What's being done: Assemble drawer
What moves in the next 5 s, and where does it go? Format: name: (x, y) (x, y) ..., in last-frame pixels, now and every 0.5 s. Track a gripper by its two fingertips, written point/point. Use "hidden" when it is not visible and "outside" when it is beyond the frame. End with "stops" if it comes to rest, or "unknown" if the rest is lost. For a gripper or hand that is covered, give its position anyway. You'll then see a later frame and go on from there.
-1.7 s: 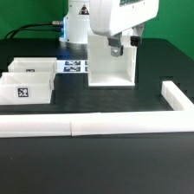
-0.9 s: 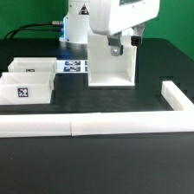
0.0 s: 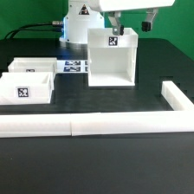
white drawer housing: (112, 57) (112, 57) (112, 57) (112, 57) (112, 57) (112, 57) (114, 57) (116, 58) (115, 65) (115, 77) (116, 80)
gripper: (121, 34)/(144, 31) (121, 23)/(148, 23) (120, 24)/(147, 24) (122, 29)/(149, 26) (123, 36)/(149, 35) (125, 37)/(145, 36) (134, 36)/(136, 36) (134, 36)/(136, 36) (136, 41)/(138, 41) (137, 53)/(139, 52) (141, 54)/(143, 54)

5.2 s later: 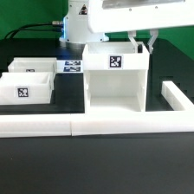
white drawer housing: (115, 79) (120, 76) (128, 73) (135, 72) (143, 72) (151, 76) (155, 81) (157, 82) stops
gripper: (142, 54)/(144, 53) (151, 54)/(153, 54) (155, 52)/(157, 52) (158, 55)/(159, 56) (159, 55)/(160, 55) (169, 62)/(170, 62) (177, 69)/(178, 70) (174, 67)/(183, 72) (172, 66)/(187, 73) (162, 45)/(187, 49) (151, 45)/(183, 47)

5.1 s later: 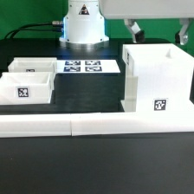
gripper: (143, 42)/(177, 42) (124, 45)/(161, 40) (83, 39)/(119, 33) (75, 41)/(110, 36) (59, 53)/(92, 50) (50, 61)/(81, 59) (35, 67)/(66, 65) (31, 80)/(61, 78) (33, 89)/(63, 87) (39, 89)/(62, 88) (50, 88)/(52, 88)

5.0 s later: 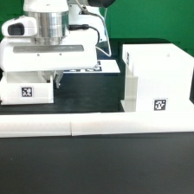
white drawer tray with knob: (28, 87) (32, 86) (48, 83) (52, 86) (57, 90) (64, 92) (75, 93) (82, 94) (87, 95) (99, 95) (104, 95)
gripper: (50, 88)/(52, 88) (52, 88)/(54, 88) (70, 82)/(72, 82) (69, 83)/(70, 83) (71, 87)/(73, 87) (70, 88)/(71, 87) (72, 87)/(72, 87) (75, 89)/(75, 88) (82, 90)/(82, 90) (90, 91)/(90, 91) (95, 92)/(95, 91)

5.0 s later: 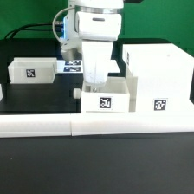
white drawer tray with knob: (104, 95) (105, 98) (107, 99) (108, 100) stops
gripper: (95, 92)/(95, 91) (94, 94)/(94, 93) (97, 96)/(97, 95) (97, 97)/(97, 96) (99, 97)/(99, 96) (99, 98)/(99, 97) (99, 98)/(99, 97) (98, 97)/(97, 97) stops

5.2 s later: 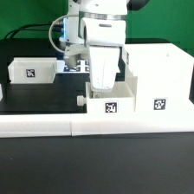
white drawer tray with knob: (109, 100) (109, 100) (109, 101) (110, 101) (110, 100) (111, 100) (112, 101) (113, 100) (114, 100) (113, 100) (111, 102)
gripper: (97, 98)/(96, 97) (96, 98)/(96, 97) (96, 97)/(96, 96) (99, 97)/(99, 97) (98, 98)/(98, 97) (99, 98)/(99, 98) (99, 99)/(98, 98) (101, 99)/(100, 98) (100, 99)/(100, 98) (100, 98)/(100, 97) (99, 98)/(97, 90)

